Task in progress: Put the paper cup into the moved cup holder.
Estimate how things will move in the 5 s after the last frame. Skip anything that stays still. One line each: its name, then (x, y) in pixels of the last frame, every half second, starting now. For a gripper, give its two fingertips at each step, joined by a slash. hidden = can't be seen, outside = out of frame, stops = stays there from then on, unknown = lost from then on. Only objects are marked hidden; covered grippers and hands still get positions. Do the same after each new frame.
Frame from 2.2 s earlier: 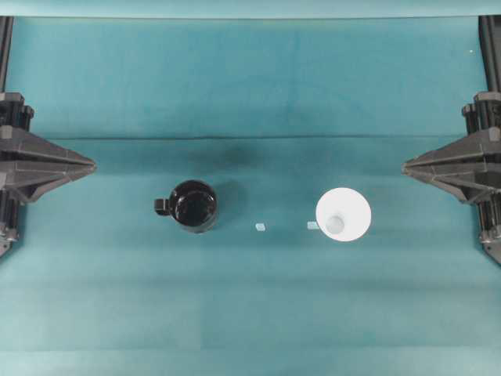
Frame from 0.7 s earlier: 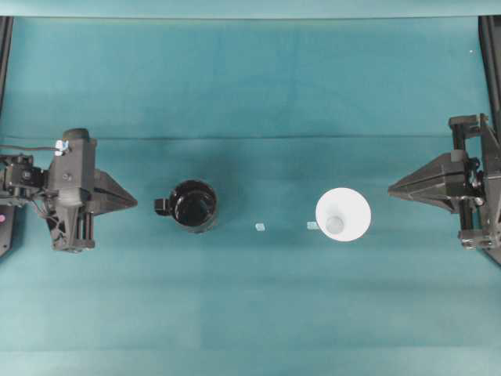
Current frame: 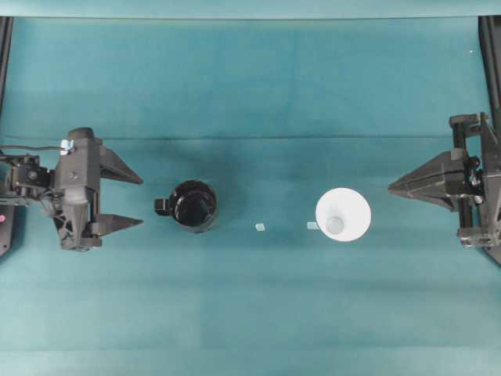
black cup holder with handle: (191, 206) (191, 206) (191, 206) (191, 206) (191, 206) (210, 203) (228, 200) (247, 197) (253, 204) (258, 210) (258, 211)
robot's left gripper: (143, 178)/(142, 224) (156, 182)/(156, 227) (168, 183)/(169, 227) (168, 183)/(169, 227) (168, 194)/(168, 216) (170, 199)/(170, 210) (189, 194)/(189, 206) (225, 194)/(224, 205) (237, 200)/(236, 211) (236, 205)/(235, 216) (235, 206)/(235, 217)

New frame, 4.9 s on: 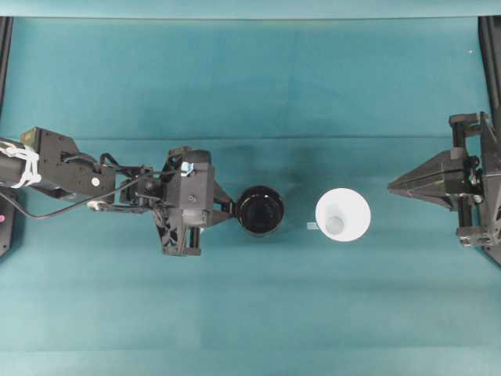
robot's left gripper: (235, 206)/(235, 217) (236, 201)/(234, 222) (236, 191)/(234, 233) (230, 191)/(228, 233) (209, 186)/(207, 230) (179, 179)/(177, 224) (176, 176)/(174, 222) (173, 176)/(171, 221) (168, 176)/(167, 221) stops
robot's right gripper: (394, 187)/(394, 186) (394, 187)/(394, 186) (394, 187)/(394, 186) (393, 188)/(393, 187) (393, 188)/(393, 187) (392, 188)/(392, 187) (381, 187)/(381, 184) (358, 212)/(373, 166) (341, 211)/(359, 168) (333, 217)/(352, 176) (337, 212)/(356, 174)

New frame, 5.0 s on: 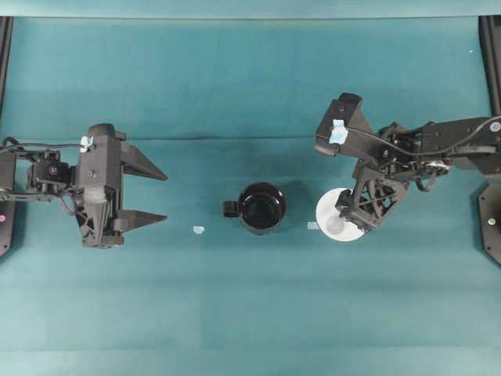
white paper cup: (343, 215) (342, 210) (341, 208) (315, 193) (284, 191) (269, 195) (266, 202) (264, 202) (261, 201) (258, 201) (263, 203)
robot's right gripper: (337, 212)/(356, 174) (344, 197)/(347, 191) (343, 195)/(343, 194) (322, 176)/(322, 175) (280, 169)/(281, 168) (270, 175)/(270, 174) (269, 181)/(269, 180) (265, 180)/(266, 179) (262, 181)/(263, 180) (258, 182)/(259, 179) (248, 200)/(265, 160)

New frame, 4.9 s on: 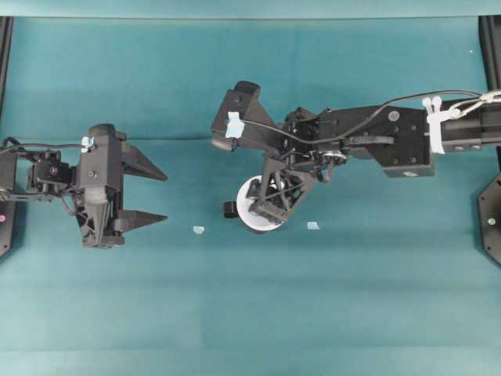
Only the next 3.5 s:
robot's right gripper: (252, 199)/(268, 162) (243, 199)/(260, 159) (250, 199)/(267, 158) (257, 199)/(273, 157) (264, 197)/(279, 154) (283, 195)/(297, 152) stops

